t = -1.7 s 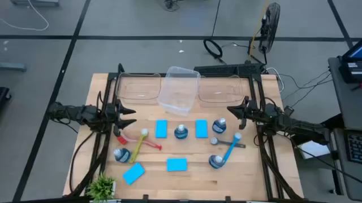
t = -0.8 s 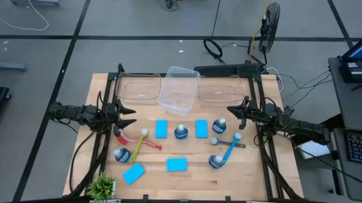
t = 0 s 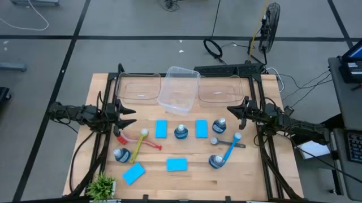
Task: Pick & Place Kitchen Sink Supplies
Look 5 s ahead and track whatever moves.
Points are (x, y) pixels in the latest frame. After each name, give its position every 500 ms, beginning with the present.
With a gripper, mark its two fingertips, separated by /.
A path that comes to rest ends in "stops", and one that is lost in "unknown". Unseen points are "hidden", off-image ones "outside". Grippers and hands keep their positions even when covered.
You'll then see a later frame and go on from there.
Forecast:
robot's right gripper: (226, 109)/(226, 109) (226, 109)/(226, 109) (226, 109)/(226, 109) (226, 109)/(226, 109) (226, 109)/(226, 109) (229, 105)/(229, 105) (235, 103)/(235, 103) (233, 104)/(233, 104) (222, 109)/(222, 109) (222, 116)/(221, 116) (219, 120)/(219, 116)

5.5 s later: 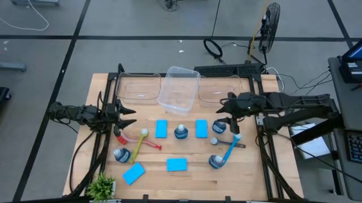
blue dish soap bottle: (219, 126) (219, 126) (219, 126) (219, 126) (219, 126) (219, 126) (218, 122) (215, 113) (212, 103) (209, 89) (192, 97)
robot's right gripper: (217, 120)/(217, 113) (221, 121)/(222, 113) (221, 124)/(223, 114) (218, 127)/(220, 116) (219, 127)/(221, 117) (219, 124)/(220, 120) (219, 120)/(220, 116) (221, 107)/(221, 103) (225, 102)/(225, 97) (222, 86)/(223, 83) (203, 94)/(204, 91)

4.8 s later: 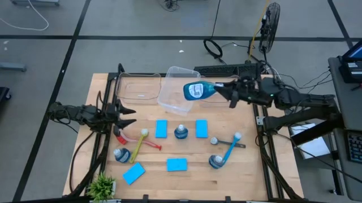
blue dish soap bottle: (201, 90) (179, 107) (165, 111) (161, 113) (165, 115) (166, 120) (169, 123) (170, 123) (170, 123) (170, 123) (165, 121)
robot's left gripper: (136, 112)/(136, 120) (135, 109)/(134, 117) (134, 108)/(132, 115) (136, 107)/(135, 113) (151, 110)/(152, 119) (164, 112)/(165, 120) (172, 114)/(173, 122) (176, 114)/(177, 123) (177, 117)/(177, 124) (177, 117)/(177, 123) (171, 112)/(173, 118)
robot's right gripper: (213, 87)/(215, 85) (190, 102)/(191, 98) (177, 106)/(177, 102) (171, 109)/(172, 104) (173, 111)/(174, 107) (174, 116)/(174, 112) (175, 120)/(175, 115) stops

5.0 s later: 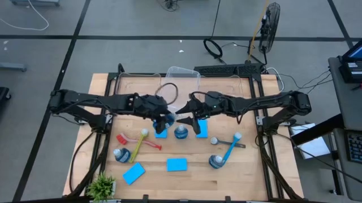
blue dish soap bottle: (165, 121) (142, 90) (132, 74) (140, 74) (148, 74) (151, 76) (151, 78) (151, 79) stops
robot's left gripper: (171, 112)/(173, 118) (144, 79)/(149, 84) (132, 64)/(139, 67) (139, 65)/(145, 67) (147, 66)/(153, 67) (149, 68)/(155, 70) (150, 69)/(155, 71) (149, 70)/(155, 72) (147, 63)/(154, 65) (141, 62)/(148, 66) (138, 70)/(146, 76)
robot's right gripper: (176, 120)/(176, 114) (181, 117)/(181, 110) (195, 118)/(194, 111) (198, 118)/(197, 111) (196, 111)/(197, 104) (196, 110)/(197, 103) (196, 109)/(197, 103) (196, 109)/(197, 103) (196, 110)/(197, 103) (196, 110)/(197, 103) (200, 113)/(200, 106)

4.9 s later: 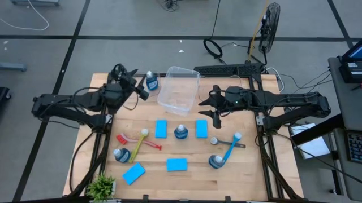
robot's left gripper: (138, 69)/(146, 74) (143, 78)/(151, 86) (156, 91)/(162, 100) (153, 113)/(158, 121) (143, 122)/(148, 129) (136, 116)/(142, 123) (167, 111)/(169, 121) (180, 119)/(181, 129) (182, 121)/(183, 130) (183, 124)/(185, 133) (184, 126)/(185, 132)
robot's right gripper: (199, 112)/(199, 105) (203, 115)/(203, 109) (207, 118)/(207, 112) (209, 126)/(208, 120) (202, 131)/(200, 125) (193, 130)/(192, 124) (194, 129)/(193, 123) (197, 130)/(197, 125) (202, 129)/(201, 122) (215, 120)/(216, 114) (219, 120)/(218, 115)

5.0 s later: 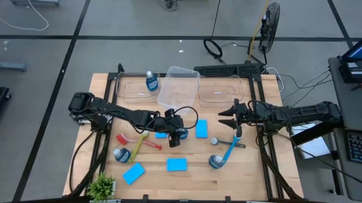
blue dish soap bottle: (181, 132) (175, 122) (170, 112) (144, 85) (128, 75) (127, 76) (129, 78) (133, 80) (137, 80) (142, 80) (145, 80)
robot's left gripper: (184, 126)/(185, 132) (183, 123)/(184, 128) (173, 108)/(174, 113) (141, 74)/(145, 79) (126, 61)/(131, 64) (128, 67)/(133, 69) (130, 70)/(135, 71) (131, 68)/(136, 70) (135, 67)/(139, 69) (140, 70)/(144, 72) (142, 71)/(147, 73)

